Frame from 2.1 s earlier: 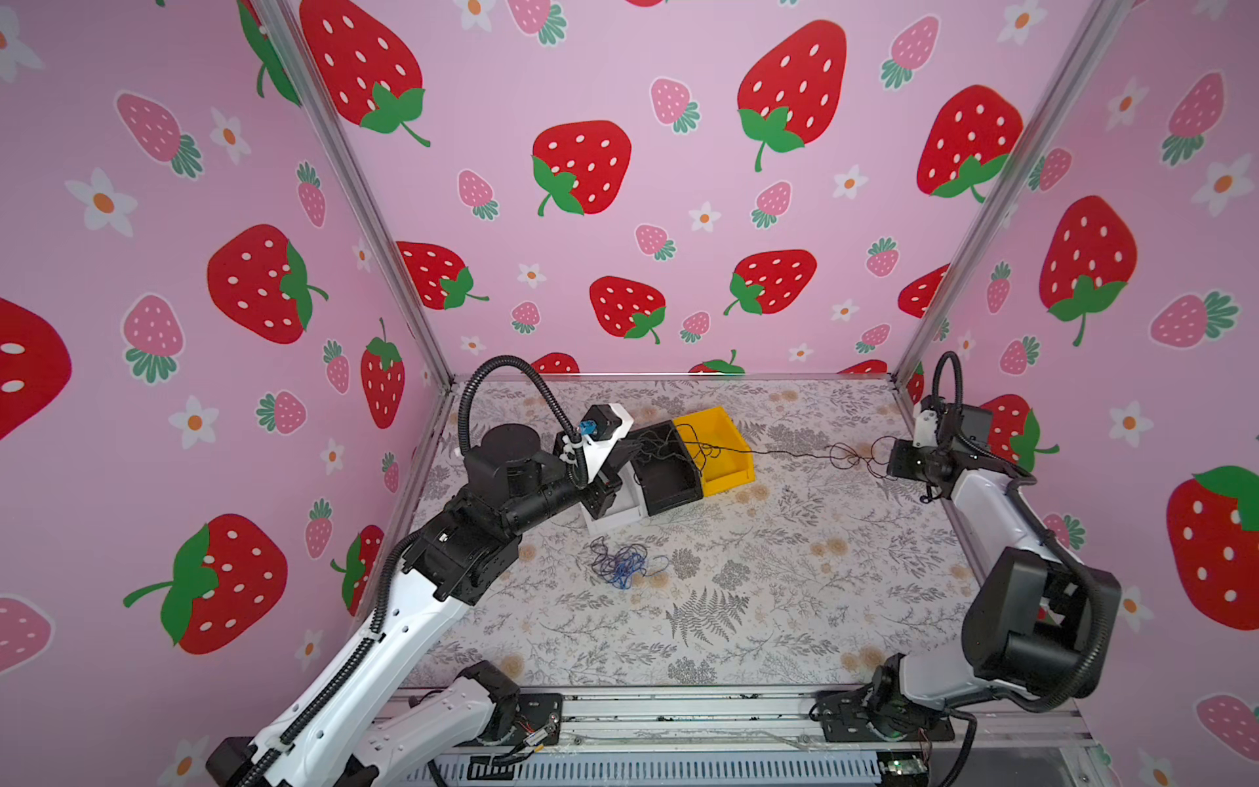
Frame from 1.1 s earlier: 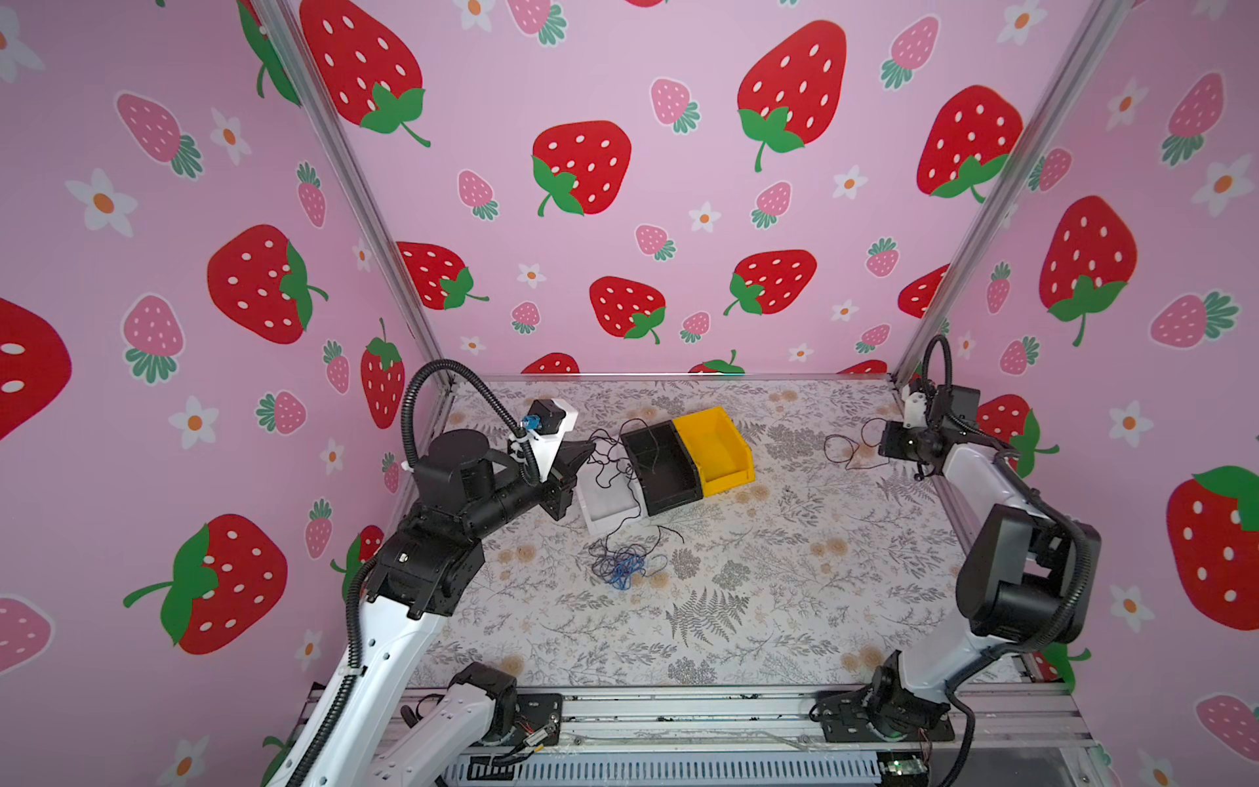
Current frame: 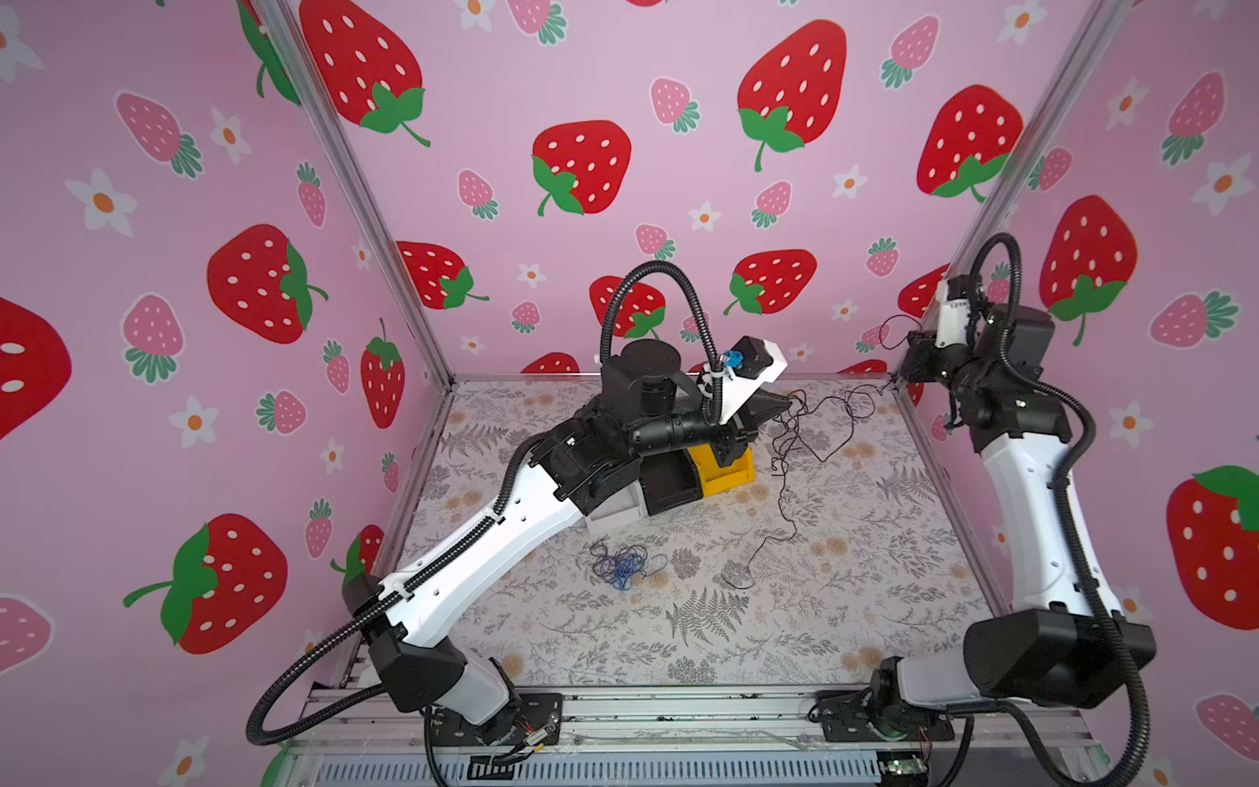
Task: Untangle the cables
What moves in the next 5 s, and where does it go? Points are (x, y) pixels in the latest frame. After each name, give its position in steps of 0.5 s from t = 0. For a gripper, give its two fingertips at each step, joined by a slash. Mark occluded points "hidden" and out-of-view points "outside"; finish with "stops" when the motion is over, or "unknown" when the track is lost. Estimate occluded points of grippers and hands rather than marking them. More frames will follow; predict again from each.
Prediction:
thin black cable: (871, 384) (865, 389) (843, 386) (807, 402) (786, 403) (767, 401) (727, 393) (654, 416) (618, 446) (603, 469) (596, 482)
thin black cable: (795, 437) (782, 496) (755, 544) (748, 543) stops
thin black cable: (777, 504) (788, 540) (777, 559) stops
robot's left gripper: (787, 403)/(787, 404) (767, 478)/(768, 479) (762, 488)/(777, 515) (738, 458)/(765, 498) (714, 440)/(740, 470) (728, 449)/(728, 450) (634, 445)/(634, 445) (609, 466)/(610, 466) (590, 480)/(599, 483) (548, 452)/(582, 457) (517, 457)/(554, 459)
robot's right gripper: (911, 335)/(911, 335) (903, 335)/(903, 335) (875, 332)/(875, 331) (838, 343)/(838, 343) (821, 347)/(821, 347) (813, 353)/(813, 353) (795, 335)/(795, 335) (673, 382)/(673, 382) (633, 403)/(633, 402) (604, 446)/(604, 445) (596, 463)/(605, 456)

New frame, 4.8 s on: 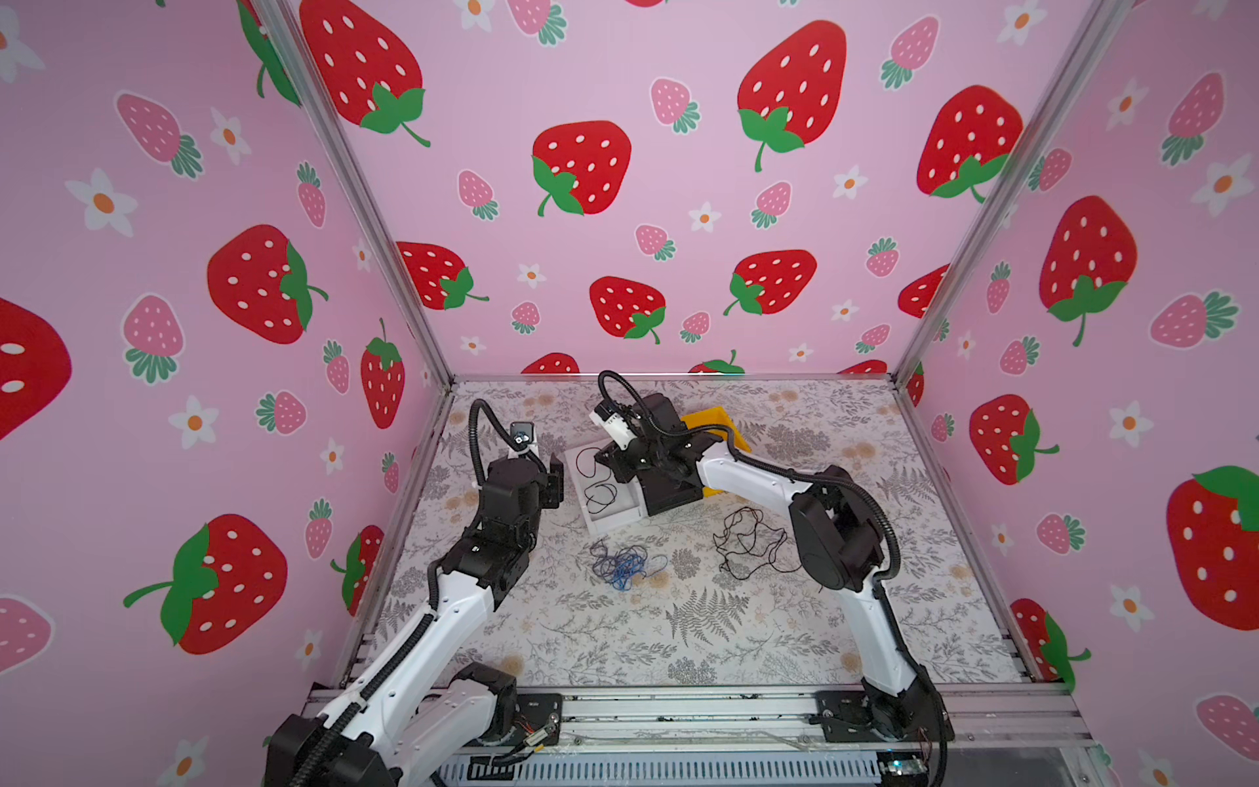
thin black cable: (746, 539) (746, 539) (746, 539) (746, 539) (746, 539) (746, 539) (745, 534) (734, 492) stops
robot's left gripper: (515, 454)/(552, 455) (524, 460)/(561, 463) (593, 448)/(623, 463) (715, 478)/(733, 496) (733, 503)/(749, 521) (729, 508)/(736, 515) (735, 495)/(735, 495) (726, 440)/(727, 440) (725, 438)/(726, 438) (732, 434)/(732, 434) (737, 416)/(737, 417)
robot's right gripper: (596, 457)/(597, 456) (596, 463)/(609, 452) (697, 407)/(715, 398) (790, 534)/(809, 539) (788, 546)/(803, 552) (788, 562)/(802, 568) (788, 566)/(800, 571) (789, 556)/(804, 562) (772, 525)/(789, 526) (743, 530)/(766, 524) (742, 522)/(757, 515)

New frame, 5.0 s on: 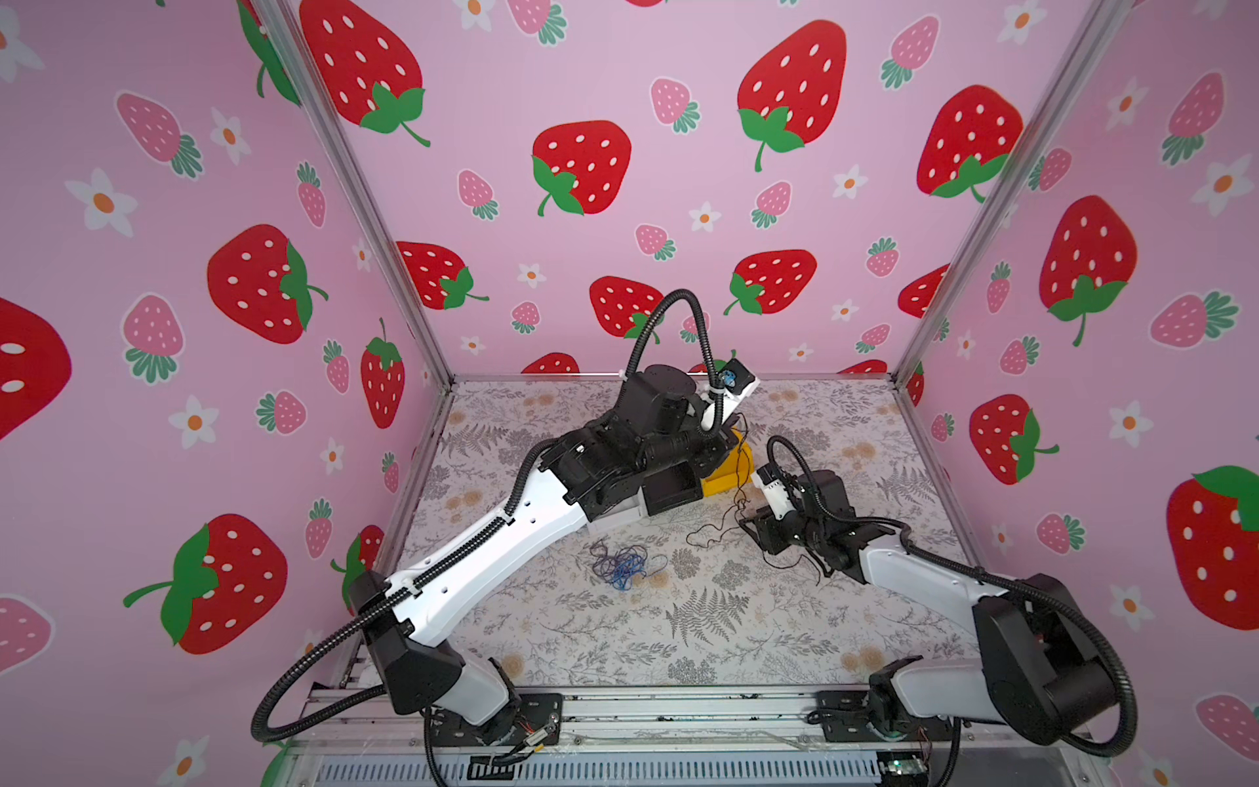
thin black cable: (730, 490) (732, 482) (738, 471) (745, 468) (749, 468) (751, 466) (751, 456) (740, 453) (725, 434) (682, 435) (663, 418)
thin black cable: (771, 541) (769, 538) (767, 533) (767, 531) (767, 534) (767, 538) (771, 535) (773, 528) (793, 502) (791, 485) (808, 489)
robot's left gripper: (737, 417)/(737, 417) (733, 403)/(734, 404) (744, 390)/(744, 390) (755, 389)/(755, 389) (755, 388)/(755, 389) (733, 376)/(733, 376) (724, 370)/(724, 370) (701, 361)/(702, 361) (656, 352)/(656, 352) (594, 353)/(595, 353) (559, 350)/(559, 350)
robot's right gripper: (740, 522)/(757, 514) (754, 500)/(778, 490) (751, 509)/(776, 498) (737, 516)/(759, 505) (743, 491)/(746, 490) (755, 499)/(756, 499) (768, 510)/(773, 509) (781, 512)/(784, 512) (823, 502)/(826, 503) (865, 494)/(867, 495) (888, 511)/(888, 511)

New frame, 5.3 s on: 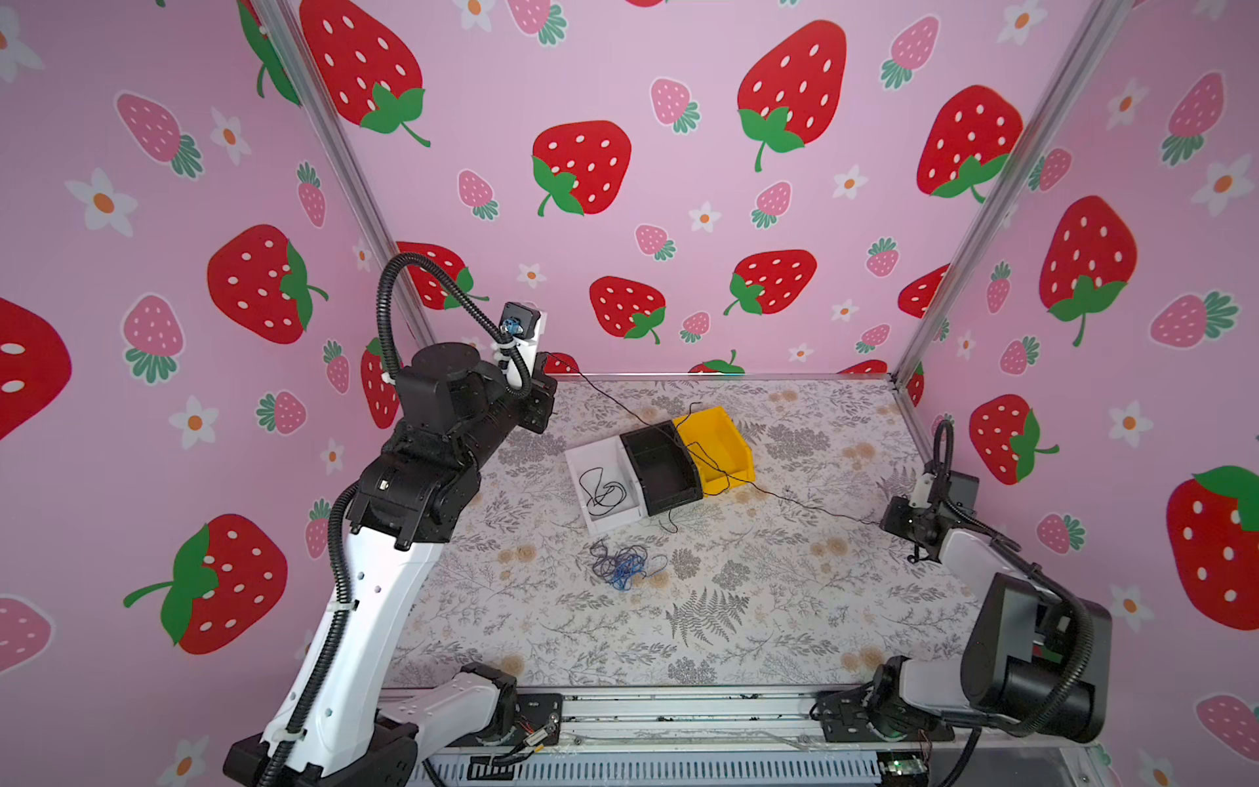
thin black cable: (639, 425) (633, 433) (635, 431) (629, 436) (631, 446) (648, 458) (671, 452) (681, 446) (686, 425) (691, 401) (680, 400)
thin black cable: (803, 504) (807, 517) (822, 496) (815, 509) (804, 522) (791, 531) (791, 531) (791, 531) (805, 520) (823, 507) (834, 502)
robot's left gripper: (543, 355)/(544, 355) (524, 358)/(524, 358) (521, 357)/(521, 358) (503, 356)/(503, 356) (552, 364)/(552, 364) (610, 376)/(610, 376) (654, 361)/(654, 361) (665, 350)/(665, 350) (634, 328)/(634, 328) (595, 322)/(595, 322) (591, 317)/(591, 317)
robot's right gripper: (897, 515)/(897, 515) (914, 518)/(914, 518) (936, 511)/(936, 511) (938, 523)/(938, 524) (886, 498)/(888, 498) (858, 483)/(889, 491) (743, 525)/(763, 512) (700, 545)/(714, 529) (740, 505)/(740, 505) (804, 493)/(804, 493) (829, 489)/(830, 489)

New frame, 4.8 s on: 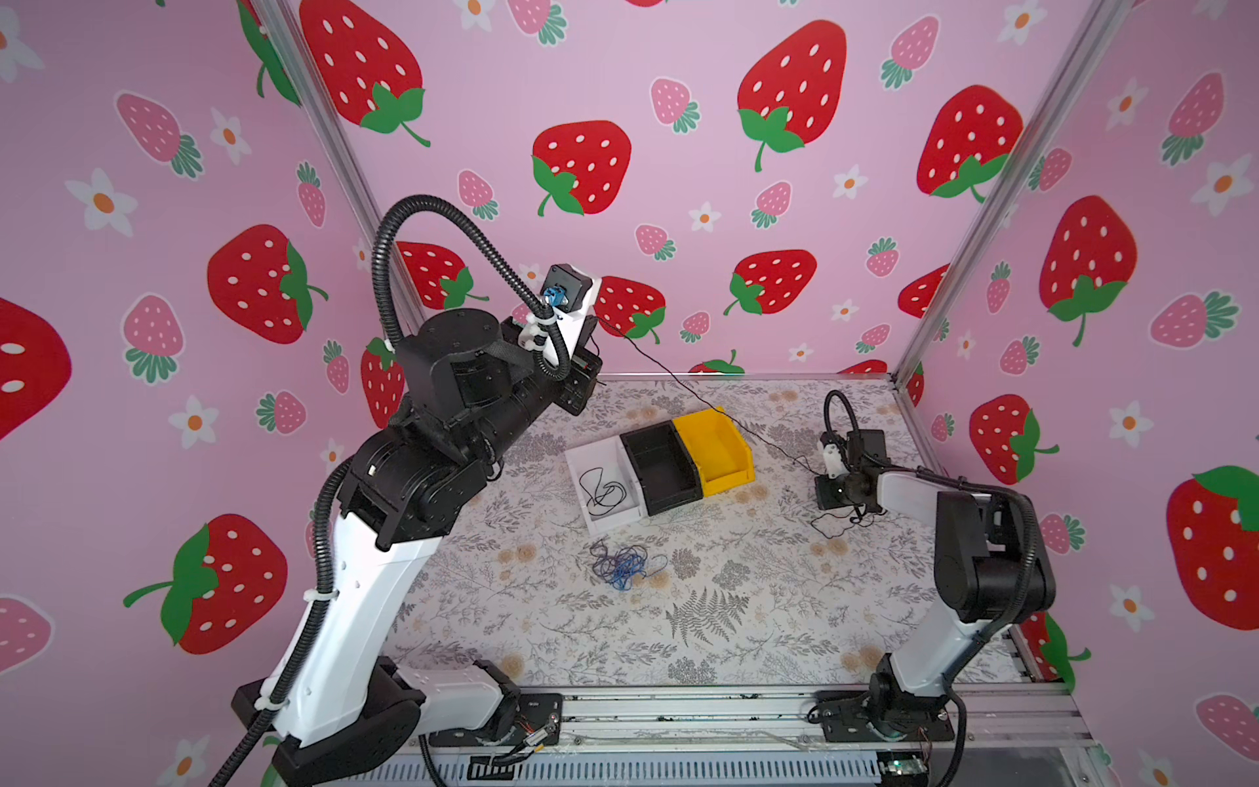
thin black cable: (692, 392) (654, 416) (616, 440) (605, 443) (607, 442) (598, 426) (587, 406) (591, 436) (594, 465) (600, 477) (605, 485)
robot's left gripper: (594, 320)/(594, 320) (592, 316)/(592, 316) (609, 319)/(609, 320) (616, 295)/(616, 295) (613, 289)/(613, 289) (602, 285)/(602, 285) (575, 300)/(575, 300) (567, 350)/(568, 350) (564, 398)/(564, 398) (569, 414)/(569, 414) (583, 425)/(583, 425)
robot's right gripper: (823, 491)/(823, 491) (837, 487)/(837, 487) (820, 460)/(841, 458) (745, 458)/(764, 443) (618, 477)/(628, 455) (593, 465)/(593, 465) (579, 396)/(579, 395) (596, 435)/(596, 435) (612, 446)/(613, 446) (609, 464)/(621, 450) (645, 451)/(661, 434)

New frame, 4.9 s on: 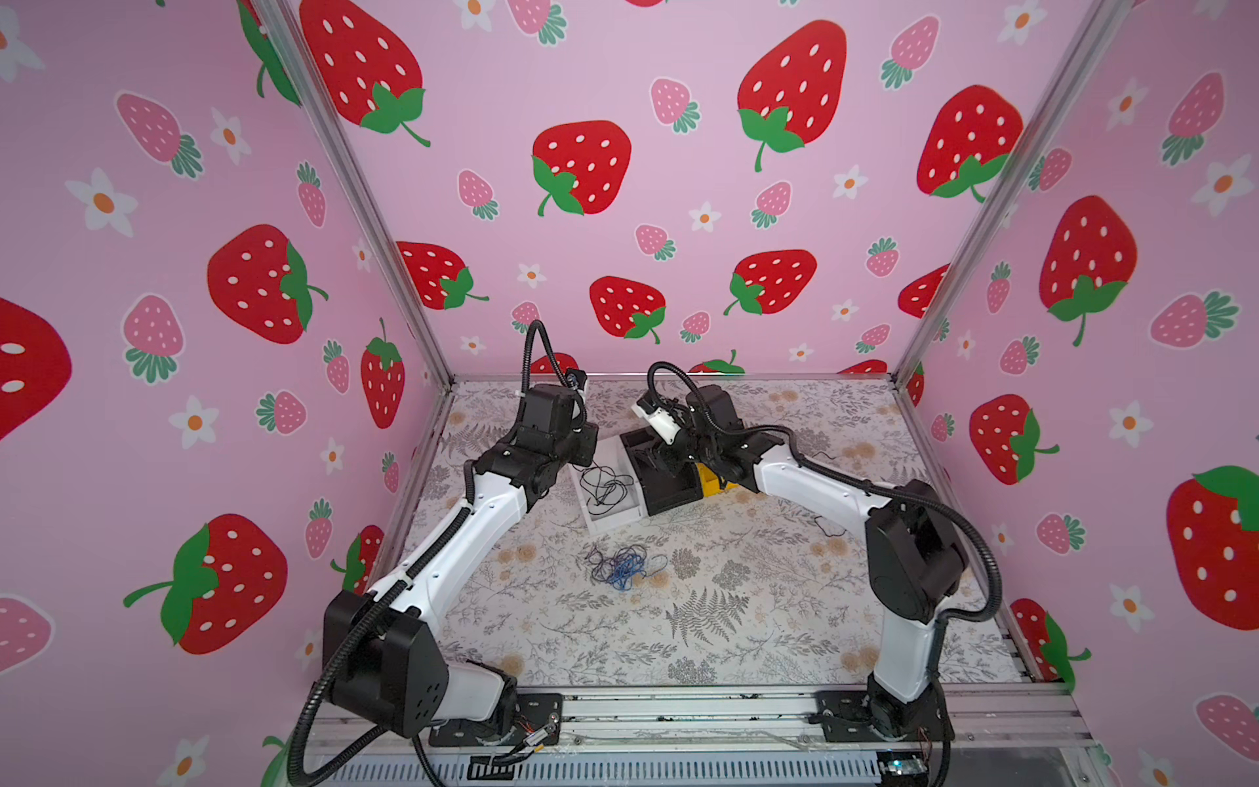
thin black cable: (842, 502) (842, 502) (842, 502) (842, 502) (842, 502) (839, 499) (838, 498) (815, 450) (757, 391) (683, 384) (681, 393)
robot's left gripper: (579, 425)/(579, 425) (595, 444)/(595, 444) (596, 452)/(608, 454) (582, 438)/(612, 442) (572, 431)/(606, 436) (571, 435)/(605, 440) (571, 435)/(605, 440) (566, 429)/(601, 435) (575, 434)/(609, 444) (640, 446)/(671, 474) (642, 421)/(677, 443)
robot's right gripper: (632, 449)/(647, 432) (700, 461)/(719, 446) (798, 470)/(829, 465) (847, 490)/(878, 501) (833, 509)/(861, 529) (838, 516)/(850, 525) (844, 522)/(844, 522) (810, 431)/(811, 431) (732, 335)/(732, 335) (651, 315)/(651, 315) (628, 323)/(628, 323)

